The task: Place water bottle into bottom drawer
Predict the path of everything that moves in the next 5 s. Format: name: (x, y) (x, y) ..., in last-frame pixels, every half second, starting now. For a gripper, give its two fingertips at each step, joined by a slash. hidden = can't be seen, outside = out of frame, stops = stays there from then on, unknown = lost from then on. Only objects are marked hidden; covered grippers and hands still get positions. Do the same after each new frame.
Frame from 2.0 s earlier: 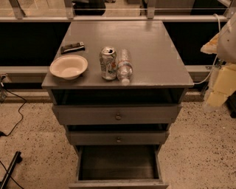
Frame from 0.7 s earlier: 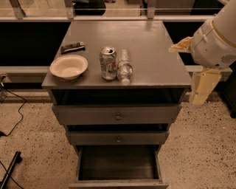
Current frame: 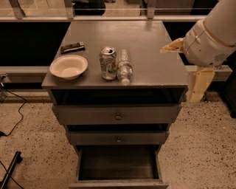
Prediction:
clear plastic water bottle: (125, 66) (125, 66) (125, 66) (125, 66) (125, 66) (125, 66) (125, 66) (125, 67) (126, 68) (124, 68) (137, 63)
robot gripper with yellow fingers: (161, 51)/(192, 103) (150, 49)/(187, 102) (142, 49)/(181, 98) (135, 40)/(173, 78) (122, 32)/(160, 62) (114, 37)/(152, 62) (111, 46)/(147, 66) (113, 54)/(147, 70) (117, 63)/(144, 74) (118, 62)/(136, 71) (133, 57)/(148, 66)

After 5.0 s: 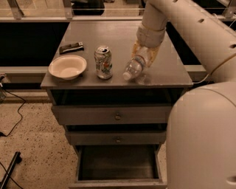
clear plastic water bottle: (137, 63) (158, 61) (175, 63) (162, 75) (150, 90) (138, 107) (126, 124) (121, 139) (121, 142) (122, 148) (126, 161)
robot gripper with yellow fingers: (133, 57)/(148, 66) (155, 54)/(170, 67) (174, 55)/(188, 72) (165, 65)/(173, 87) (155, 82)/(158, 104) (143, 103)/(144, 122) (132, 123)/(129, 140) (128, 137)/(125, 154) (128, 139)/(126, 156) (129, 145)/(128, 161) (132, 157)/(132, 173)

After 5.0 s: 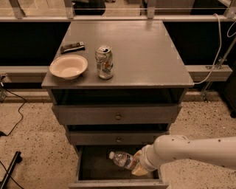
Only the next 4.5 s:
clear plastic water bottle: (126, 161) (125, 160) (129, 159) (138, 160) (142, 161) (139, 162) (136, 161) (133, 162) (131, 162) (131, 163)
robot gripper with yellow fingers: (132, 157)/(132, 173) (132, 157)/(131, 172) (136, 156)/(136, 171) (143, 155)/(143, 170) (146, 156)/(146, 171) (143, 156)/(143, 171) (140, 157)/(140, 170) (138, 157)/(137, 170) (136, 158)/(136, 171) (136, 159)/(135, 172)

